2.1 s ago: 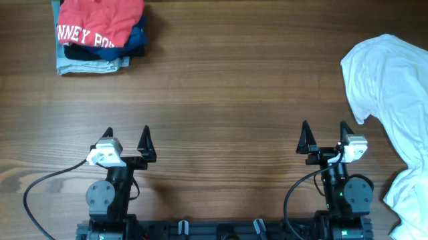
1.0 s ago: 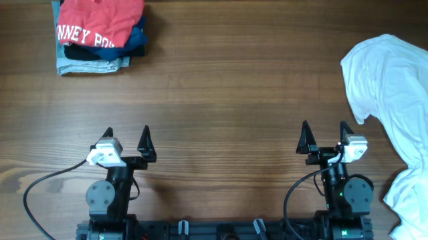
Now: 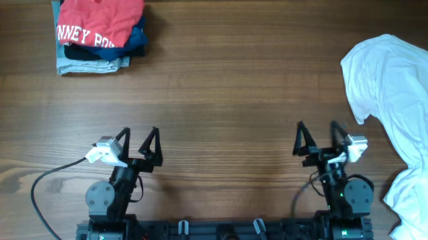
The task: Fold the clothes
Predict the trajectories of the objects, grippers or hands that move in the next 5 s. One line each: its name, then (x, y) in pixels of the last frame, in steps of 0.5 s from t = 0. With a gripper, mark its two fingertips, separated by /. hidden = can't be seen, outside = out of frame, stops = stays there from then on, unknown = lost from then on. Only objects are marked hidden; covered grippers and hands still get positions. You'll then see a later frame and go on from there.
white t-shirt: (400, 117) (400, 117) (400, 117) (400, 117) (400, 117) (398, 117) (363, 114) (279, 106) (261, 105) stops
robot's left gripper: (127, 128)/(155, 128) (144, 131)/(165, 134) (144, 131)/(165, 134) (144, 131)/(165, 134) (144, 131)/(165, 134) (144, 131)/(165, 134) (144, 131)/(165, 134) (144, 131)/(165, 134) (144, 131)/(165, 134) (145, 131)/(166, 134) (154, 134)/(173, 140)
robot's right gripper: (302, 123)/(331, 122) (298, 126)/(310, 118) (336, 40)/(368, 54) (346, 86)/(373, 90) (342, 91)/(361, 94) (347, 95)/(356, 96) (290, 81)/(290, 81) (185, 114)/(185, 114) (214, 74)/(243, 78) (292, 114)/(326, 137) (299, 141)/(324, 169)

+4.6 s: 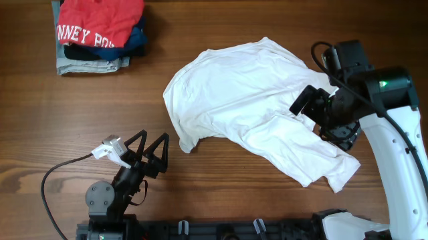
white t-shirt: (261, 105) (261, 105) (261, 105) (261, 105) (261, 105) (261, 105) (261, 105) (233, 122) (217, 132) (211, 135) (211, 135)
robot's left gripper: (145, 131)/(166, 134) (156, 135)/(175, 142) (157, 136)/(176, 142) (162, 141)/(178, 142) (166, 142)/(194, 133) (182, 132)/(186, 131) (184, 135)/(184, 135) (153, 124)/(153, 124) (146, 123)/(146, 123) (155, 115)/(155, 115) (155, 113)/(155, 113)
robot's right gripper: (296, 113)/(329, 137) (291, 147)/(314, 173) (281, 169)/(301, 191) (287, 173)/(290, 176) (283, 166)/(287, 170) (282, 167)/(286, 171) (285, 170)/(285, 171) (306, 144)/(306, 144) (278, 165)/(288, 170) (258, 200)/(273, 207) (254, 197)/(269, 204)

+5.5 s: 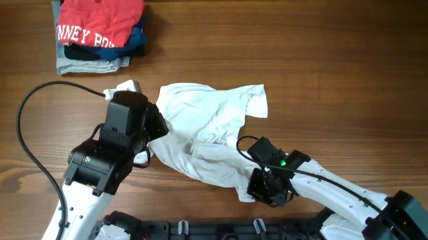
white t-shirt: (210, 135) (215, 129) (229, 116) (238, 65) (253, 86) (257, 105) (257, 105) (257, 105) (257, 105) (255, 106) (256, 103)
robot's left gripper: (155, 112)/(155, 112) (158, 99)/(158, 99) (130, 82)/(130, 82) outside (166, 47)/(166, 47) (187, 75)/(187, 75) (185, 75)/(185, 75) (183, 76)/(183, 76) (183, 78)/(183, 78) (191, 86)/(191, 86) (180, 57)/(180, 57)
robot's right gripper: (255, 198)/(255, 198) (270, 149)/(270, 149) (340, 112)/(340, 112) (369, 5)/(369, 6) (360, 59)/(364, 63) (316, 97)/(325, 103) (262, 171)/(278, 175) (261, 175)/(285, 188) (271, 180)/(271, 180) (315, 127)/(316, 128) (334, 81)/(334, 81)

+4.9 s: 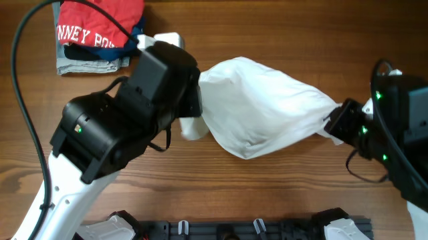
white t-shirt: (254, 108) (266, 68) (285, 66) (292, 60) (284, 24) (258, 75) (262, 84) (249, 95) stops
robot's left gripper: (188, 83)/(188, 83) outside (152, 43)/(152, 42) (185, 2)/(186, 2) outside (181, 87)/(181, 87) (192, 120)/(192, 120) (176, 163)/(184, 163) (178, 133)/(191, 130) (176, 141)/(176, 141) (178, 150)/(178, 150)
robot's right gripper: (334, 111)/(334, 111) (377, 13)/(377, 13) (415, 44)/(415, 44) (409, 11)/(409, 11) outside (365, 87)/(365, 87) (350, 129)/(350, 129) (338, 148)/(339, 149) (334, 140)/(335, 141) (323, 147)/(323, 147) (320, 150)/(321, 151)

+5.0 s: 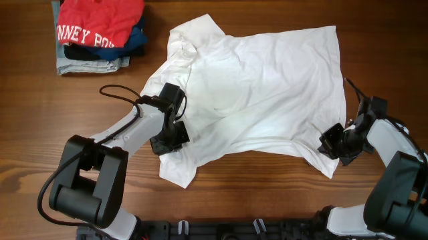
white t-shirt: (249, 95) (249, 99) (250, 102) (250, 102) (250, 102) (253, 104) (261, 108) (260, 111) (260, 113) stops
robot's left gripper: (178, 150)/(178, 150) (181, 159)/(181, 159) (197, 178)/(197, 178) (190, 150)/(190, 150) (176, 155)/(176, 155) (176, 160)/(176, 160) (200, 182)/(200, 182) (184, 193)/(184, 193) (178, 173)/(178, 173) (178, 178)/(178, 178) (180, 177)/(180, 177)
robot's right gripper: (320, 150)/(321, 151) (341, 156)/(341, 156) (364, 167)/(364, 167) (348, 138)/(349, 139) (336, 142)/(337, 143) (346, 149)/(346, 149) (356, 155)/(356, 155) (367, 154)/(367, 154) (360, 155)/(360, 155) (353, 157)/(353, 158) (356, 157)/(357, 157)

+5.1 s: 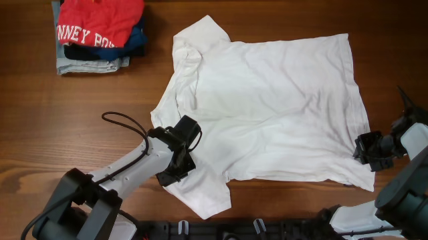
white t-shirt: (259, 114) (259, 114) (259, 114) (259, 114) (259, 114) (259, 114) (259, 114) (259, 114) (258, 114) (251, 112) (243, 110)
robot's left gripper: (180, 177)/(180, 177) (178, 177)/(178, 177) (179, 144)/(179, 144) (194, 73)/(194, 73) (171, 79)/(171, 79) (172, 83)/(172, 83) (142, 81)/(142, 81) (175, 82)/(175, 82) (175, 83)/(175, 83) (144, 84)/(144, 84) (131, 99)/(131, 99)
robot's right gripper: (355, 157)/(356, 158) (362, 152)/(362, 153) (373, 137)/(373, 137) (337, 77)/(347, 85) (331, 90)/(342, 97) (333, 89)/(343, 96) (327, 101)/(336, 107) (327, 101)/(337, 107) (327, 101)/(337, 107) (333, 102)/(343, 108) (340, 108)/(348, 114)

